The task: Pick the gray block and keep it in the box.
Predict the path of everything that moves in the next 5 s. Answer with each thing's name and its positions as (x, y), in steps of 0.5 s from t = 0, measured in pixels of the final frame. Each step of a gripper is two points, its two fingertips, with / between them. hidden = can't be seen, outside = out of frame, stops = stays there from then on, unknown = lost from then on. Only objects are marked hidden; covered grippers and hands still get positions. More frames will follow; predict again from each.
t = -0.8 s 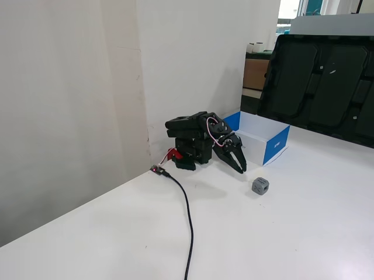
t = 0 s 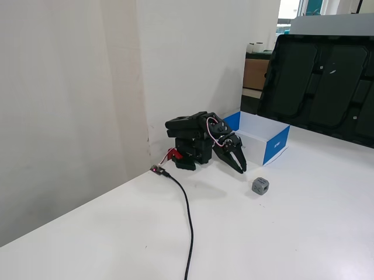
gray block: (261, 186) (261, 186) (261, 186) (261, 186) (261, 186) (261, 186) (261, 186) (260, 186) (260, 186) (262, 183) (265, 178)
black robot gripper: (242, 173)/(245, 171) (242, 173)/(245, 171) (241, 174)/(244, 172) (241, 169)/(244, 166) (244, 166)/(250, 165) (247, 168)/(258, 169) (250, 169)/(265, 172) (250, 176)/(266, 181) (250, 183)/(267, 190) (253, 182)/(270, 188) (257, 179)/(273, 184)

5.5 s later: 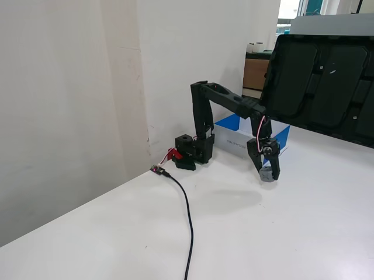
gray block: (268, 174) (278, 143) (272, 123) (262, 121) (255, 129) (248, 137) hidden (247, 138) stops
black robot gripper: (261, 176)/(276, 180) (272, 147)/(286, 145) (268, 128)/(277, 123) (262, 128)/(269, 123) (265, 136)/(271, 133) (268, 145)/(273, 142) (258, 163)/(262, 160) (248, 169)/(251, 167) (243, 172)/(246, 170) (240, 174)/(244, 172) (240, 174)/(243, 172)

